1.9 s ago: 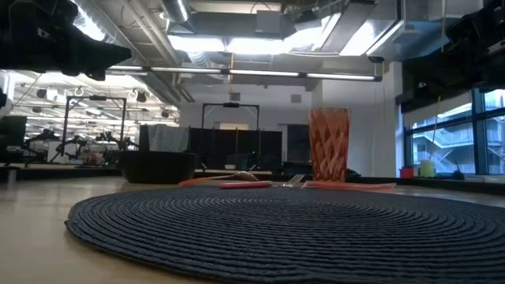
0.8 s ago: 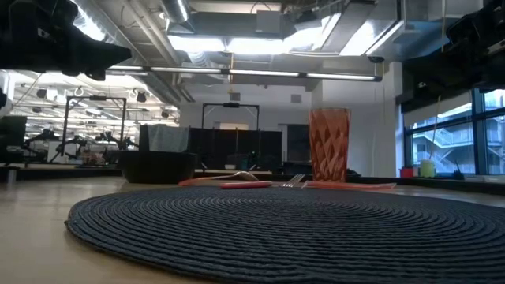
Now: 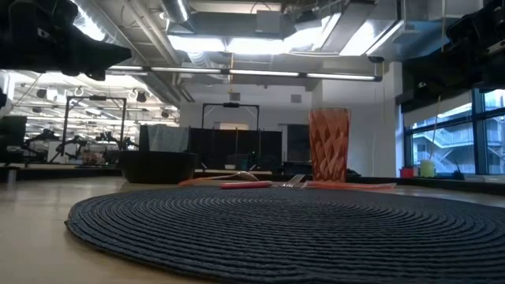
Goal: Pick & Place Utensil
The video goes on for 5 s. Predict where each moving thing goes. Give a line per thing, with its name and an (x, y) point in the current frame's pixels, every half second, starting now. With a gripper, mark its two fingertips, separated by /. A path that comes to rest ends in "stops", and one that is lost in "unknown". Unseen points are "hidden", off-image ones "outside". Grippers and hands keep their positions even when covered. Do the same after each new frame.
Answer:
robot's left gripper: (132, 55)/(132, 55) (132, 55)/(132, 55) (132, 55)/(132, 55) (132, 55)/(132, 55) (132, 55)/(132, 55) (134, 37)/(133, 37) (159, 17)/(159, 17) (171, 88)/(172, 88) (160, 113)/(159, 116) (156, 118)/(154, 118) (154, 147)/(148, 152)

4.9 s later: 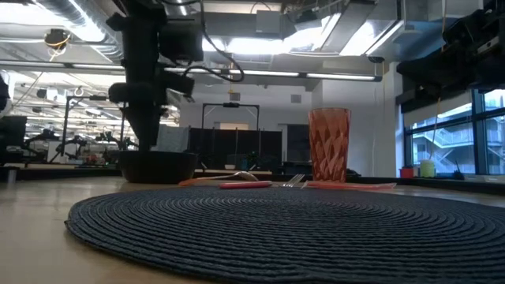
black bowl: (158, 167) (158, 167) (158, 167) (157, 167) (154, 165) (155, 147) (201, 99) (265, 118) (309, 157) (324, 153) (326, 158)
robot's left gripper: (154, 145)/(149, 149) (158, 151)/(154, 155) (157, 159)/(155, 163) (152, 168)/(150, 174) (147, 171)/(147, 171) (148, 154)/(148, 154) (191, 92)/(191, 92) (275, 119)/(274, 119) (258, 165)/(258, 165) (265, 164)/(264, 164) (268, 164)/(264, 165)

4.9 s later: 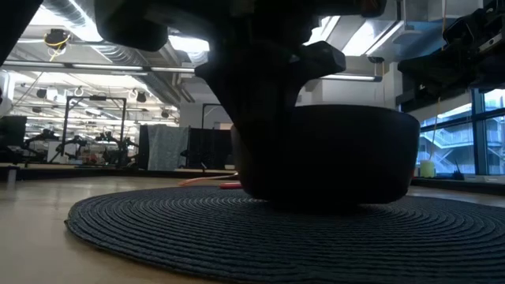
black bowl: (326, 155) (327, 170) stops
robot's left gripper: (267, 165)/(266, 165) (274, 156)/(257, 159) (211, 12)/(194, 8) outside (181, 34)/(181, 34) (153, 29)/(153, 29) (137, 35)/(137, 35) (134, 45)/(134, 45) (138, 52)/(138, 52) (129, 4)/(129, 4) (143, 60)/(143, 60)

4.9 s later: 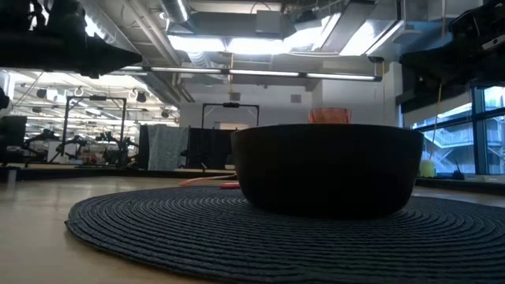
robot's left gripper: (143, 59)/(143, 59) (141, 71)/(141, 71) (141, 69)/(141, 69) stops
robot's right gripper: (407, 54)/(406, 55) (397, 66)/(397, 67) (397, 71)/(397, 71) (397, 70)/(397, 71) (397, 70)/(397, 71) (398, 70)/(397, 71) (398, 72)/(397, 73) (379, 40)/(379, 41) (335, 58)/(333, 58) (336, 85)/(327, 82) (338, 88)/(333, 90)

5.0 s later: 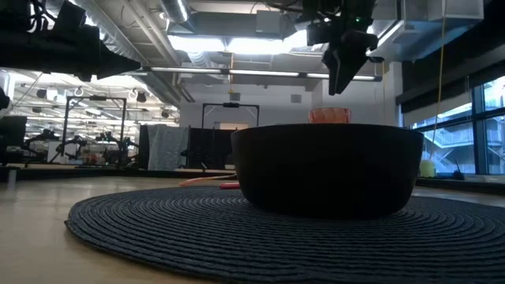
pink faceted tumbler: (329, 145) (329, 145) (329, 145) (331, 141) (333, 137) (348, 97) (369, 68) (392, 97) (393, 123) (390, 131) (387, 131)
robot's right gripper: (338, 88)/(333, 90) (333, 104)/(328, 105) (333, 120)/(328, 122) (335, 124)/(334, 124) (337, 113)/(337, 113) (351, 66)/(350, 66) (394, 36)/(393, 36) (419, 67)/(418, 67) (406, 79)/(405, 79) (407, 99)/(405, 100) (402, 96)/(400, 97)

